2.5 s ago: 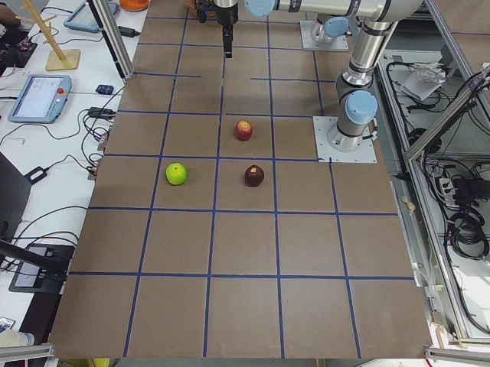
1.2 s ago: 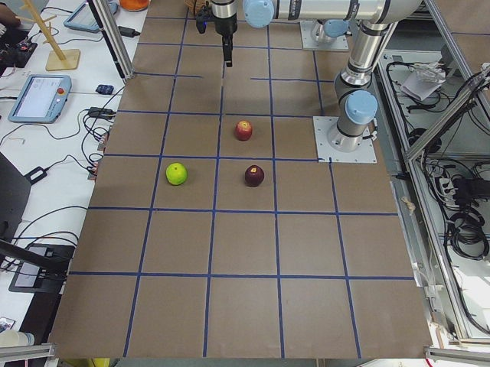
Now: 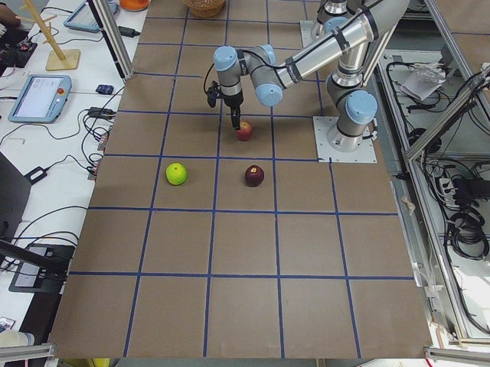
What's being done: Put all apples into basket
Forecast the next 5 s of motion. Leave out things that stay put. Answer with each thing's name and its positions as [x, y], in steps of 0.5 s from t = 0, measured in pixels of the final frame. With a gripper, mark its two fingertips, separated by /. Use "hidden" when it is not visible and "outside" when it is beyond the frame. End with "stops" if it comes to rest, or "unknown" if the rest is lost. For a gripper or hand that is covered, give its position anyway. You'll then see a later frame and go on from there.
red apple: [243, 130] [241, 130] [239, 129] [235, 123] [228, 98] [221, 74] [222, 76] [222, 76] hidden hidden hidden
robot's left gripper: [240, 135]/[240, 120] [244, 139]/[244, 124] [243, 139]/[243, 126] [229, 126]/[227, 113] [219, 95]/[213, 83] [224, 79]/[219, 69] [226, 78]/[220, 65] [225, 77]/[219, 64] [235, 95]/[234, 81] [237, 130]/[239, 114] [235, 168]/[240, 150]
robot's right gripper: outside outside outside outside outside outside outside outside [222, 23]/[220, 12] [225, 60]/[223, 48] [224, 78]/[222, 66]

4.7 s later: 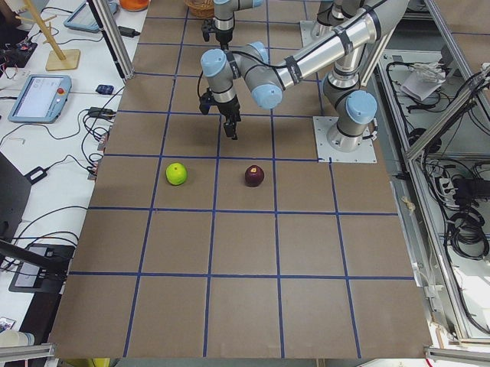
red apple: hidden hidden [222, 74] [217, 48] [210, 16] hidden hidden hidden hidden hidden hidden
dark purple apple: [254, 176] [254, 176] [254, 176] [254, 176] [254, 177] [241, 148] [226, 116] [214, 87] [220, 79] [224, 73] [223, 74]
robot's left gripper: [235, 142]/[238, 125] [239, 177]/[245, 158] [246, 185]/[251, 166] [248, 182]/[252, 163] [252, 187]/[256, 169] [247, 183]/[250, 167] [225, 143]/[225, 128] [217, 96]/[211, 83] [224, 78]/[218, 68] [226, 78]/[219, 66] [217, 80]/[209, 67]
robot's right gripper: [226, 69]/[224, 57] [222, 79]/[220, 67] [223, 81]/[221, 69] [221, 77]/[219, 66] [212, 31]/[210, 20] outside outside outside outside outside outside

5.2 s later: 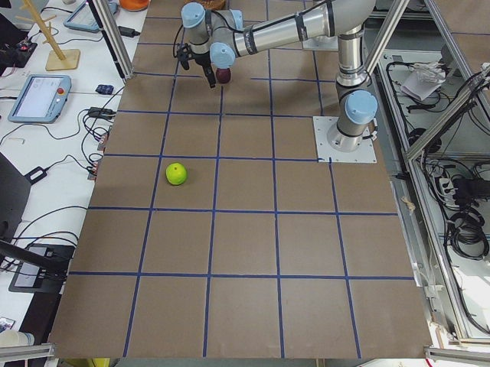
dark purple apple: [223, 74] [223, 74] [223, 74] [223, 73] [222, 71] [219, 54] [209, 6] hidden hidden hidden hidden
green apple: [176, 174] [176, 174] [176, 174] [176, 174] [176, 174] [177, 169] [181, 156] [195, 124] [210, 92] [221, 68] [225, 71]
robot's left gripper: [212, 90]/[206, 75] [192, 127]/[192, 110] [170, 163]/[176, 145] [169, 179]/[177, 161] [170, 183]/[178, 165] [172, 184]/[179, 167] [180, 167]/[183, 150] [198, 120]/[196, 104] [214, 81]/[209, 69] [224, 76]/[218, 65] [229, 78]/[224, 67]
robot's right gripper: outside [217, 24]/[214, 15] [228, 59]/[226, 49] [227, 75]/[227, 63] [223, 83]/[225, 71] [217, 65]/[219, 56] [210, 14]/[211, 6] outside outside outside outside

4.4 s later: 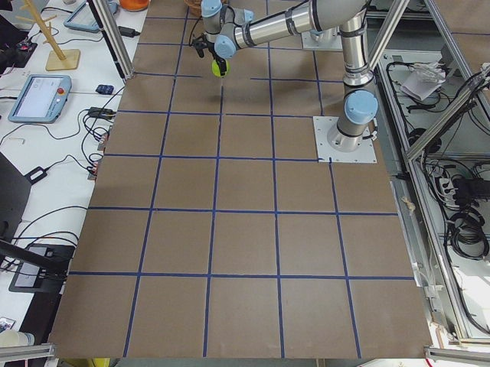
robot's left gripper: [222, 76]/[216, 64] [228, 79]/[223, 68] [227, 72]/[221, 59] [234, 66]/[230, 52] [242, 62]/[242, 48] stops
robot's right gripper: outside outside outside [210, 15]/[207, 7] [218, 46]/[217, 36] [225, 73]/[226, 62] [229, 81]/[230, 70] [221, 74]/[222, 65] [204, 34]/[205, 26] outside [211, 0]/outside

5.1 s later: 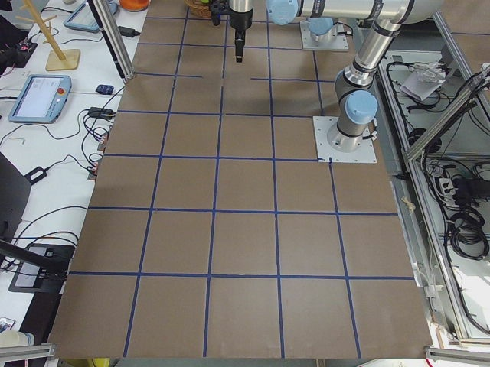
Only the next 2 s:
robot's right gripper: [210, 0]/outside outside outside outside outside

